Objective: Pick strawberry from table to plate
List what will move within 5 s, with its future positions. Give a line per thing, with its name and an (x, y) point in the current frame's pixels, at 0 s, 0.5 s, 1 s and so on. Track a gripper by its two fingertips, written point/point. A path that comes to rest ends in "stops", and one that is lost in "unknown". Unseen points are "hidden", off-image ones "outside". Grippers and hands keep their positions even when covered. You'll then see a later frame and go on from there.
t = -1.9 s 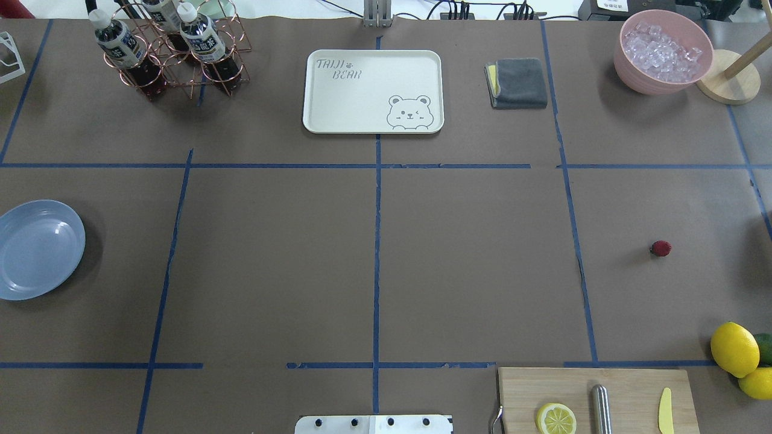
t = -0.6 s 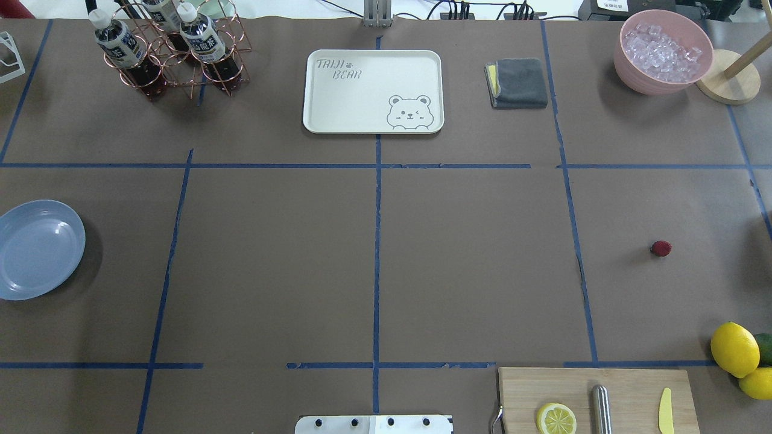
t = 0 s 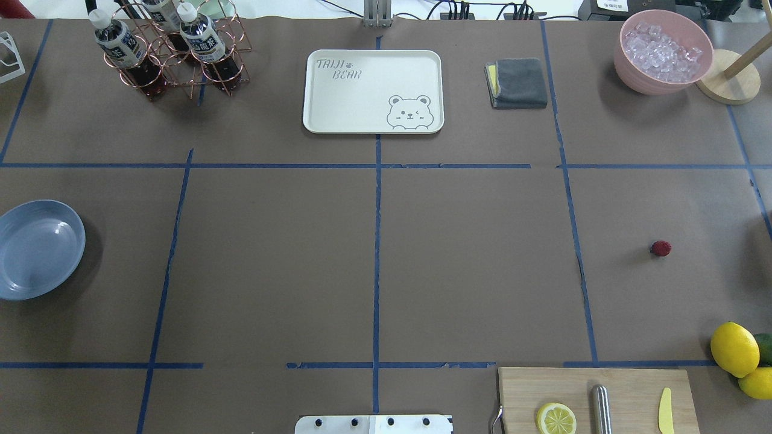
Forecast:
blue plate: (31, 250) (31, 250) (38, 251) (45, 253) (62, 229) (129, 140) (246, 147) (294, 181) (336, 217) (372, 248) (372, 248)
robot's left gripper: outside outside outside/(1, 255) outside (2, 236)/(5, 235) (76, 147)/(78, 146) (233, 179)/(236, 178) (303, 230)/(306, 229) (321, 260)/(323, 258) (300, 246)/(323, 231) (234, 197)/(280, 179)
robot's right gripper: outside outside outside outside outside outside outside outside outside outside (725, 156)/(771, 158)

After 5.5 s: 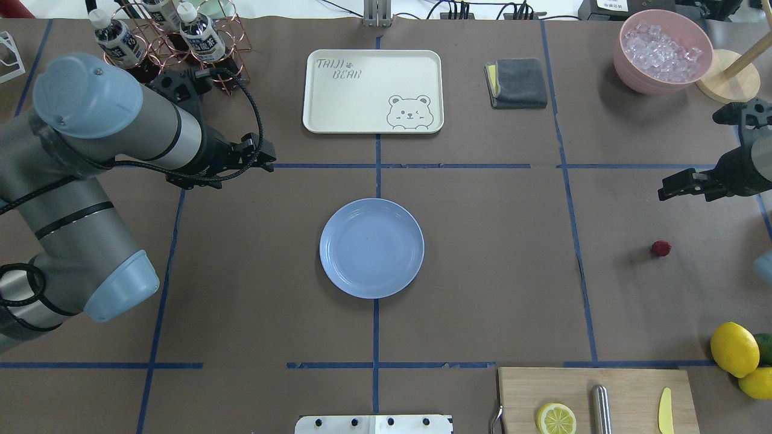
red strawberry: (661, 248) (661, 248) (661, 248) (661, 248) (661, 248) (660, 248) (649, 240) (600, 205) (518, 201) (432, 218) (388, 237)
robot's left gripper: (219, 181)/(267, 167) (215, 178)/(263, 166) (214, 178)/(261, 166) (213, 178)/(261, 166) (213, 178)/(261, 166) (212, 179)/(259, 167) (212, 180)/(259, 168) (193, 166)/(241, 159) (123, 142)/(172, 146) (66, 120)/(115, 130) (47, 113)/(97, 124)
robot's right gripper: (661, 195)/(704, 196) (646, 217)/(686, 217) (638, 236)/(678, 234) (644, 244)/(682, 241) (644, 244)/(673, 242) (643, 243)/(670, 241) (647, 240)/(661, 239) (610, 205)/(625, 205) (486, 196)/(502, 196) (397, 222)/(413, 223) (365, 239)/(381, 240)

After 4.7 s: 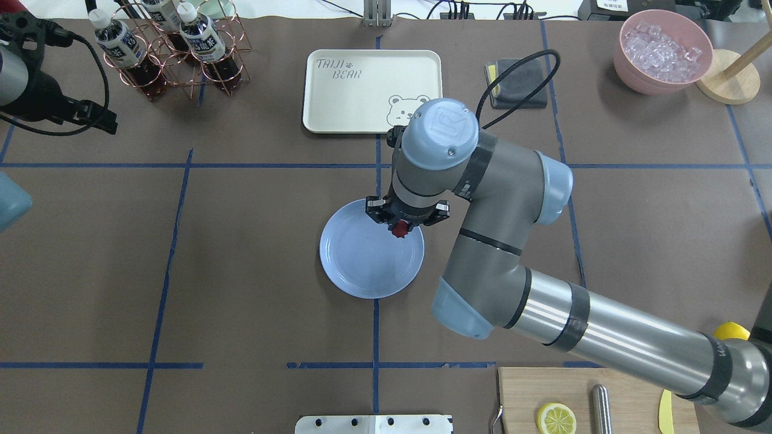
red strawberry: (399, 228) (381, 244) (374, 250) stops
robot's left gripper: (53, 115)/(103, 126) (45, 112)/(95, 123) (43, 111)/(94, 122) (35, 108)/(86, 119) outside/(38, 113) outside outside outside outside stops
robot's right gripper: (378, 230)/(393, 231) (367, 244)/(382, 245) (365, 245)/(386, 246) (362, 218)/(409, 222) (442, 158)/(493, 157) (578, 121)/(628, 111) (738, 135)/outside outside outside outside outside

